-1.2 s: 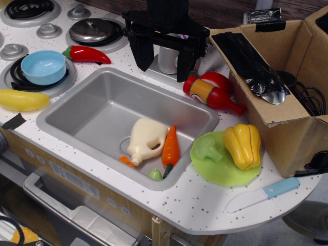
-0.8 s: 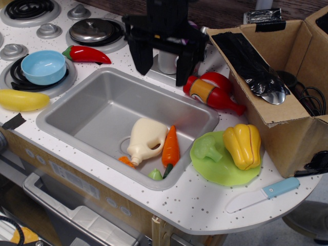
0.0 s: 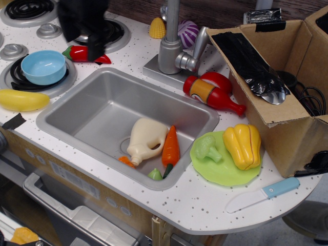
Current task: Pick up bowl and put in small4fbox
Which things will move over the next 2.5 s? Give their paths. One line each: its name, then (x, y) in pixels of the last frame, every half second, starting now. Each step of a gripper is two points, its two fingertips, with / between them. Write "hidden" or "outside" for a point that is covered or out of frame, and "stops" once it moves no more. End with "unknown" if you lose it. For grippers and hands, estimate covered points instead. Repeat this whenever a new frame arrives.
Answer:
light blue bowl: (44, 67) (44, 67) (44, 67) (43, 67) (57, 60) (86, 44)
black robot gripper: (70, 42)/(93, 60) (52, 53)/(72, 71) (45, 69)/(63, 84) (44, 76)/(58, 90) (67, 73)/(71, 79) (96, 54)/(101, 59)

